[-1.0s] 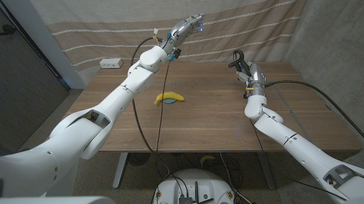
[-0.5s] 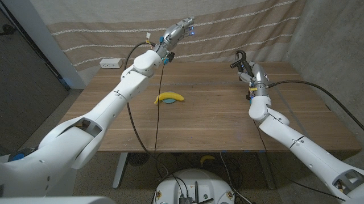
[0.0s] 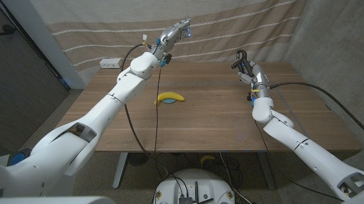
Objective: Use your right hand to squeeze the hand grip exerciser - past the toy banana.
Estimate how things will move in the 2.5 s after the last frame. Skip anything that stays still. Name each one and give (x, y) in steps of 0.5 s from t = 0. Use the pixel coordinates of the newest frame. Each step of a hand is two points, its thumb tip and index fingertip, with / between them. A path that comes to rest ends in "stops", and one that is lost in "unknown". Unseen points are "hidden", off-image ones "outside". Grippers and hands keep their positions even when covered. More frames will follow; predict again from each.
left robot hand: (189, 35)/(189, 29) (189, 35)/(188, 29) (184, 37)/(183, 32) (177, 42)/(176, 37) (171, 49)/(169, 44) (167, 56)/(164, 50)

